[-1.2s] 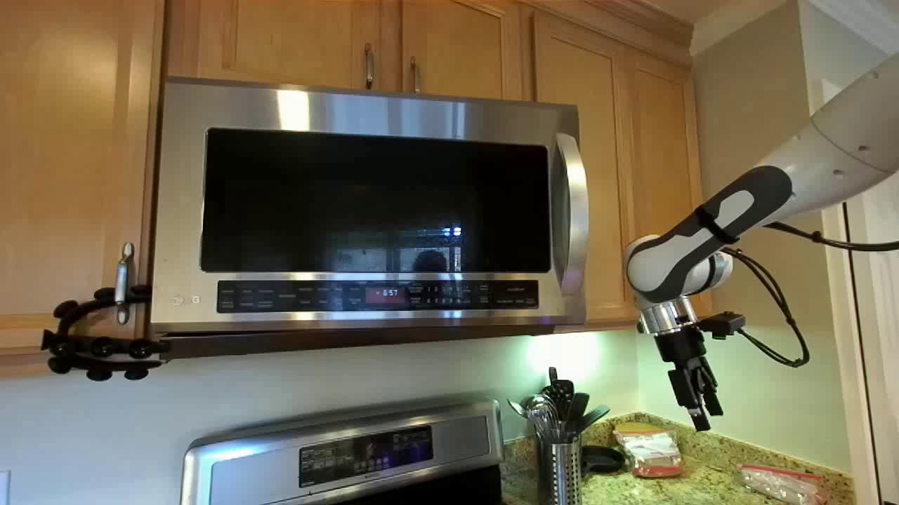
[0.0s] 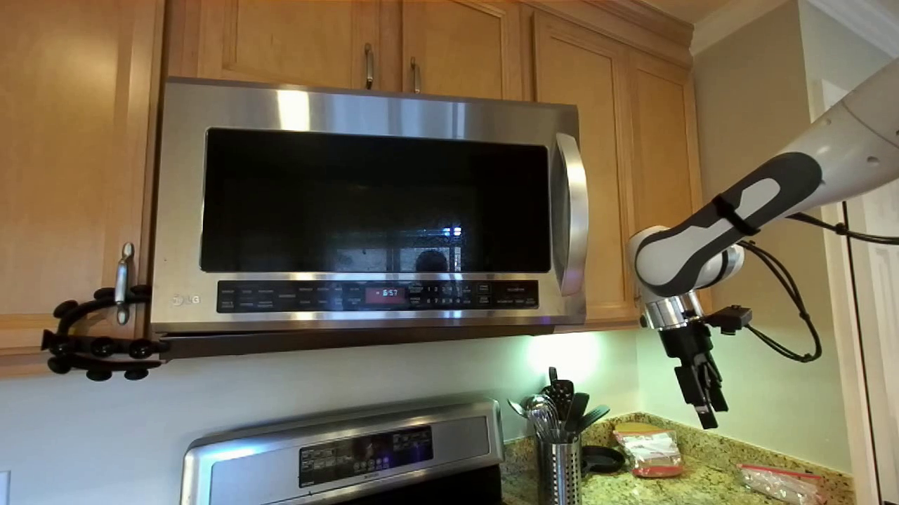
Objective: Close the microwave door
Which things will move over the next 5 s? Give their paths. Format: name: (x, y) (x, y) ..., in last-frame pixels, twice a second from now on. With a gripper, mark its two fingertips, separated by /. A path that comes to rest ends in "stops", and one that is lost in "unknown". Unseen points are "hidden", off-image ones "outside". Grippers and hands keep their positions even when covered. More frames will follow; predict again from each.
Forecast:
black robot gripper: (709, 426)/(721, 410) (685, 407)/(693, 390) (660, 389)/(664, 370) (640, 378)/(643, 365) (619, 353)/(623, 340) (592, 332)/(600, 322) (577, 323)/(585, 314) (561, 314)/(571, 306) (549, 316)/(560, 308) (538, 318)/(549, 310) (539, 314)/(549, 307)

